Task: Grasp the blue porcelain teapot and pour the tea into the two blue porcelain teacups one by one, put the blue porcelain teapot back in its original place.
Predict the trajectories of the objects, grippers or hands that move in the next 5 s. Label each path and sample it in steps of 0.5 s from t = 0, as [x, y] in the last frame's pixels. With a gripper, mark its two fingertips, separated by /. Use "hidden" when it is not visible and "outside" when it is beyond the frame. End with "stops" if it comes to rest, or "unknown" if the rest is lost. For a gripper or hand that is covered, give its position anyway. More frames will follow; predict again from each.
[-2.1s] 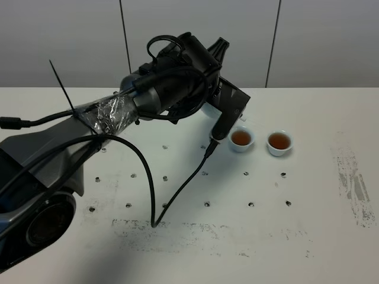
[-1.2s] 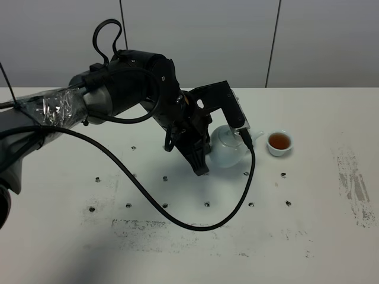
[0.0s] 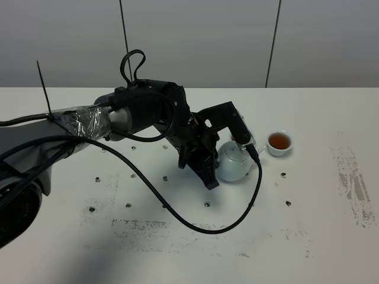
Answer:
blue porcelain teapot: [233, 161] [234, 135] [215, 123] [191, 108] [186, 115] [181, 121] [171, 121] [169, 124] [170, 127] [171, 126] [166, 128]
black robot gripper: [214, 175]/[210, 169] [213, 151]/[209, 146] [199, 139]/[193, 135] [178, 124]/[171, 121] [174, 129]/[167, 126] [169, 134]/[162, 131] [161, 134]/[154, 131] [159, 138]/[152, 135] [162, 142]/[155, 139] [162, 143]/[155, 140] [157, 144]/[150, 141]

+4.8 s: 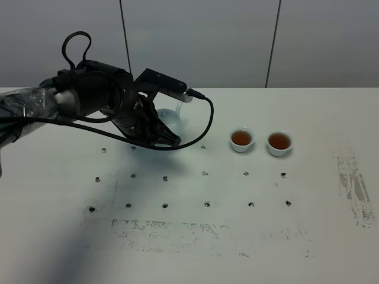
blue porcelain teapot: [165, 127] [166, 132] [166, 132] [165, 134] stops
black robot gripper: [157, 143]/[150, 140] [157, 147]/[150, 144] [157, 146]/[150, 143] [159, 146]/[145, 142] [140, 145]/[119, 142] [89, 142]/[63, 146] [46, 140]/[17, 149] outside outside outside outside

